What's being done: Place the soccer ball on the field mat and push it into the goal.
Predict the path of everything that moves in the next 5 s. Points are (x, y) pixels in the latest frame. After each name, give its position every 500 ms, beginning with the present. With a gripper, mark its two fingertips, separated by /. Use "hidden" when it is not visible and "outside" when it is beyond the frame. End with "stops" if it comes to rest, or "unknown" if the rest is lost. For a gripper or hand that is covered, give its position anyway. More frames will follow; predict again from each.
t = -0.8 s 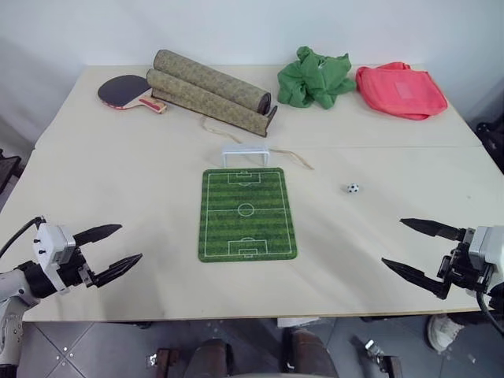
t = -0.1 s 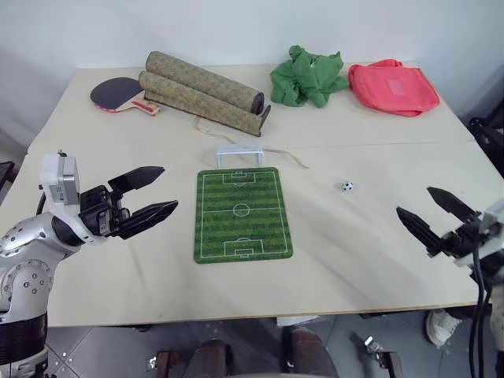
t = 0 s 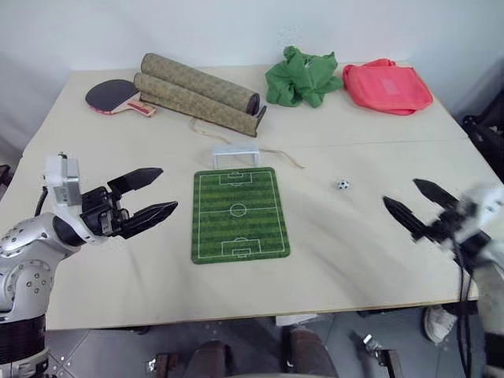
small black-and-white soccer ball: (343, 185) hidden hidden (257, 219) (248, 232) (237, 243) (234, 249) (233, 252) (234, 249) (237, 248) (236, 223)
left gripper: (163, 170)/(178, 203) (169, 176)/(184, 206) (163, 191)/(177, 223) (157, 206)/(170, 240) (159, 226)/(168, 264) (163, 235)/(169, 276) (163, 233)/(170, 273) (163, 232)/(169, 272) (162, 239)/(166, 281) (159, 245)/(162, 287) (160, 242)/(166, 283)
right gripper: (413, 180)/(383, 197) (356, 159)/(328, 171) (310, 182)/(294, 194) (263, 204)/(260, 217) (236, 228)/(237, 241) (225, 239)/(226, 252) (221, 234)/(222, 258) (223, 232)/(224, 264) (234, 251)/(237, 275) (228, 266)/(229, 276) (225, 236)/(225, 239)

